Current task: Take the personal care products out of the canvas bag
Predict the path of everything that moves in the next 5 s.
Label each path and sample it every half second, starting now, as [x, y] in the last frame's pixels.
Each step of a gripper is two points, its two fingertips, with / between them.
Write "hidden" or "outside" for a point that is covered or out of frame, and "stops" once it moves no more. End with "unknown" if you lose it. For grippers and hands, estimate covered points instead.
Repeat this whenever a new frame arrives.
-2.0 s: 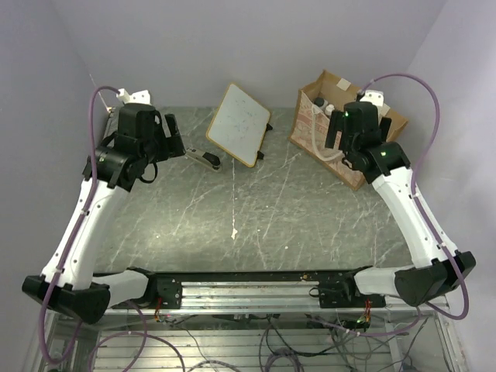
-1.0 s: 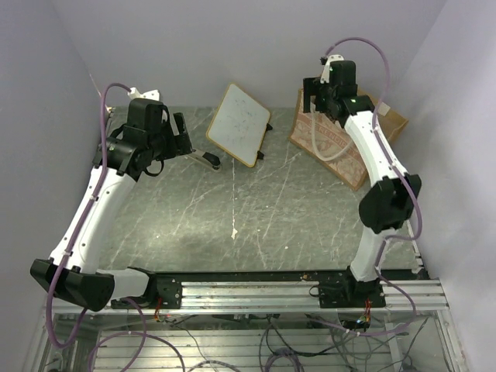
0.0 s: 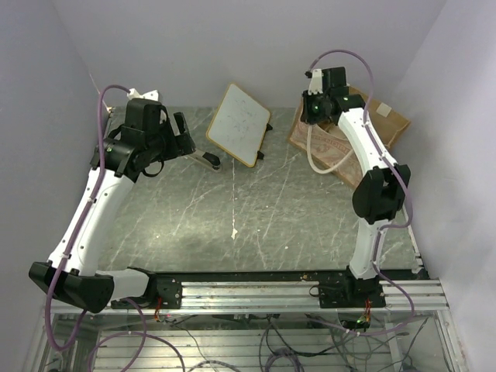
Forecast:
brown canvas bag: [346, 133] [336, 144] [308, 163] [283, 180] [279, 183] [275, 186] [272, 189] stops
robot's left gripper: [167, 152]/[193, 144] [171, 151]/[197, 143] [168, 161]/[194, 154] [171, 167]/[196, 158] [185, 184]/[206, 175] [211, 193]/[233, 184] [214, 210]/[235, 200] [215, 230]/[234, 221] [214, 233]/[233, 224] [214, 229]/[234, 222] [212, 227]/[232, 219]
robot's right gripper: [301, 121]/[302, 120] [296, 146]/[297, 146] [263, 180]/[264, 179] [233, 209]/[234, 208] [232, 201]/[248, 187] [270, 182]/[291, 177] [270, 212]/[283, 209] [273, 229]/[284, 227] [265, 207]/[280, 202] [247, 195]/[269, 184] [233, 187]/[255, 183]

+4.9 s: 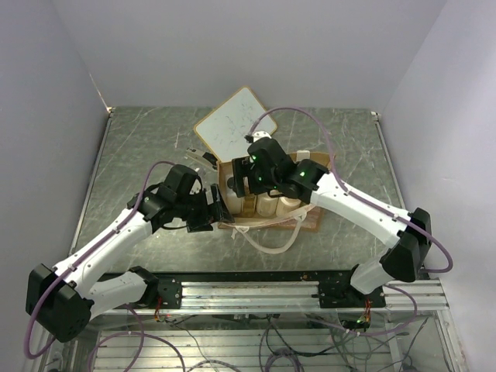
white bottle with dark cap: [234, 195] [234, 195] [234, 195] [234, 196] [234, 198] [238, 190] [258, 169] hidden hidden hidden [350, 172]
robot's left gripper: [212, 227]/[233, 220] [209, 227]/[230, 219] [207, 223]/[228, 216] [206, 223]/[228, 216] [206, 221]/[228, 215] [201, 218]/[223, 211] [200, 207]/[222, 198] [200, 206]/[222, 196] [206, 198]/[229, 188] [198, 185]/[222, 177] [196, 185]/[220, 178]
robot's right gripper: [234, 188]/[256, 182] [226, 190]/[244, 187] [225, 190]/[241, 189] [223, 191]/[241, 190] [225, 191]/[238, 189] [232, 184]/[247, 183] [255, 166]/[268, 169] [312, 134]/[326, 139] [367, 136]/[386, 139] [370, 131]/[386, 135] [346, 163]/[359, 164]

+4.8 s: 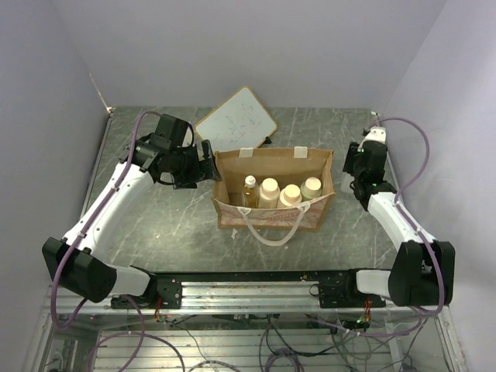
amber bottle with white cap: [250, 196] [250, 196] [250, 196] [250, 196] [250, 198] [250, 199] [250, 199] [250, 199] [250, 199] [251, 197] [264, 181]
robot's left gripper: [197, 185]/[220, 178] [197, 185]/[221, 178] [198, 193]/[221, 184] [205, 195]/[226, 184] [220, 219]/[240, 209] [222, 221]/[242, 210] [218, 217]/[240, 208] [216, 218]/[237, 210] [214, 218]/[236, 210] [210, 221]/[233, 213] [208, 220]/[232, 213]
robot's right gripper: [352, 158]/[365, 161] [343, 158]/[355, 159] [348, 151]/[376, 158] [351, 169]/[379, 181] [322, 152]/[348, 156] [236, 200]/[261, 188] [238, 198]/[261, 191] [237, 196]/[259, 190] [234, 193]/[255, 188] [240, 191]/[254, 188] [257, 169]/[273, 169]

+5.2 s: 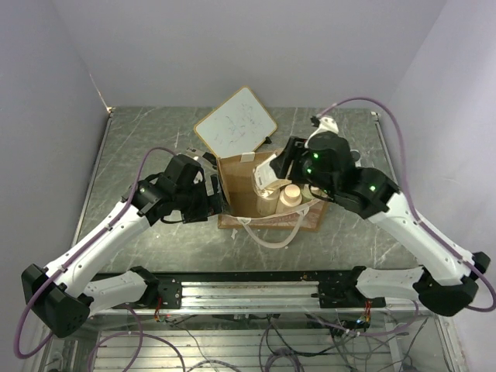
amber bottle with white cap: [271, 172] [299, 170] [330, 142] [370, 137] [373, 162] [372, 171] [367, 175] [364, 177] [363, 175] stops
robot's left gripper: [207, 218]/[232, 211] [207, 218]/[232, 211] [208, 219]/[232, 212] [212, 212]/[237, 206] [213, 204]/[238, 201] [213, 203]/[238, 201] [214, 202]/[239, 201] [214, 202]/[239, 201] [214, 201]/[239, 200] [213, 203]/[238, 200] [218, 221]/[241, 213]
robot's right gripper: [273, 162]/[288, 164] [301, 154]/[318, 157] [326, 117]/[346, 119] [370, 107]/[388, 110] [374, 140]/[389, 142] [371, 153]/[385, 155] [367, 156]/[380, 159] [363, 161]/[376, 165] [365, 155]/[381, 159] [370, 122]/[393, 128] [299, 152]/[318, 152]

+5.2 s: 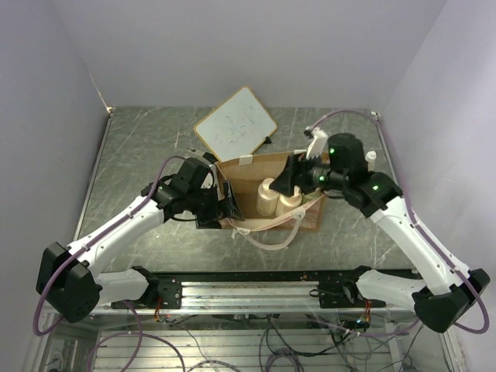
cream bottle with wide cap: [267, 197] [267, 197] [267, 197] [267, 197] [267, 197] [267, 197] [266, 193] [262, 181] [293, 182] [332, 188] [365, 197]
robot's left gripper: [221, 226]/[243, 218] [224, 233]/[244, 224] [224, 233]/[244, 224] [224, 231]/[245, 224] [222, 231]/[244, 225] [221, 231]/[243, 225] [219, 220]/[241, 213] [210, 215]/[234, 213] [198, 209]/[223, 211] [193, 210]/[219, 212] [189, 212]/[215, 215]
robot's right gripper: [271, 186]/[287, 181] [261, 224]/[278, 219] [256, 195]/[276, 188] [258, 190]/[277, 184] [260, 189]/[277, 184] [261, 186]/[274, 183] [262, 189]/[275, 185] [259, 168]/[274, 166] [293, 137]/[308, 140] [364, 121]/[382, 127] [367, 175]/[382, 180]

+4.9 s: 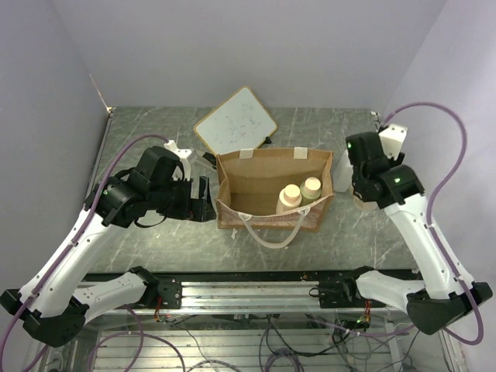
brown canvas bag: [274, 189] [274, 189] [274, 189] [274, 189] [274, 191] [276, 195] stops
cream bottle with wide cap: [367, 193] [356, 196] [349, 195] stops
robot's left gripper: [189, 212]/[215, 215] [183, 212]/[210, 216] [189, 208]/[216, 210] [198, 205]/[224, 204] [213, 205]/[238, 203] [215, 222]/[239, 219] [212, 236]/[236, 234] [213, 234]/[236, 234] [213, 232]/[236, 232] [213, 231]/[236, 230] [213, 228]/[236, 228]
robot's right gripper: [370, 170]/[385, 176] [357, 181]/[371, 188] [353, 180]/[366, 187] [348, 177]/[370, 187] [338, 156]/[362, 164] [277, 198]/[294, 196] [285, 221]/[304, 220] [283, 194]/[302, 193] [281, 195]/[302, 193] [285, 192]/[298, 191] [283, 183]/[297, 184]

